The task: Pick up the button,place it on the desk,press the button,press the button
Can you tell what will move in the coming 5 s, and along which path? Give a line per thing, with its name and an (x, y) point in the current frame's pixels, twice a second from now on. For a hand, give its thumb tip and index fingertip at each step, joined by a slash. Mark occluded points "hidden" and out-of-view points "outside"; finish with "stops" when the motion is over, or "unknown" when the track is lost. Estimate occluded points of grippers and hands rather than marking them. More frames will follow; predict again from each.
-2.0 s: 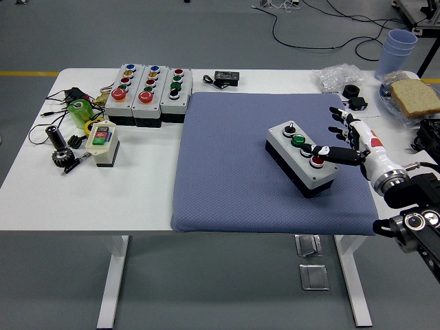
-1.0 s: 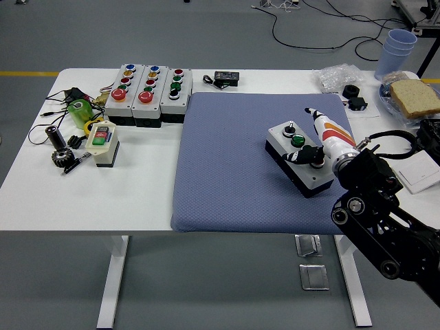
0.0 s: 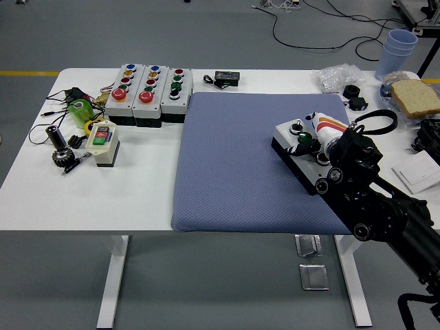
grey four-button control box: (309, 156) (310, 156) (309, 157) (307, 157) (271, 165) (257, 174) (264, 176) (270, 177) (273, 177) stops
five-fingered robot hand: (287, 151)/(307, 118) (289, 160)/(307, 126) (291, 163)/(307, 127) (292, 166)/(301, 127) (263, 181)/(253, 138) (252, 192)/(235, 148) (257, 193)/(243, 151) (263, 194)/(249, 152) (266, 194)/(251, 152) stops

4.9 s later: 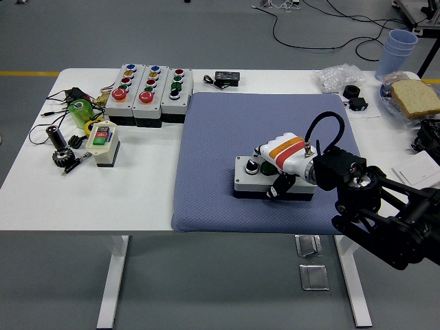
five-fingered robot hand: (268, 195)/(254, 154) (267, 199)/(252, 155) (261, 197)/(244, 150) (255, 194)/(239, 144) (252, 187)/(241, 135) (269, 157)/(271, 100) (288, 167)/(292, 134) (293, 178)/(296, 154) (293, 184)/(295, 161) (295, 185)/(297, 163) (297, 191)/(300, 167)

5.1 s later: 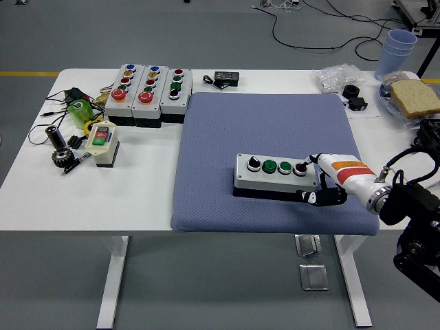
five-fingered robot hand: (297, 192)/(300, 168) (287, 178)/(289, 155) (279, 182)/(280, 162) (278, 188)/(281, 165) (277, 167)/(282, 145) (293, 133)/(303, 105) (312, 122)/(320, 89) (337, 123)/(329, 88) (365, 115)/(342, 90) (378, 116)/(350, 97) (382, 119)/(352, 102)

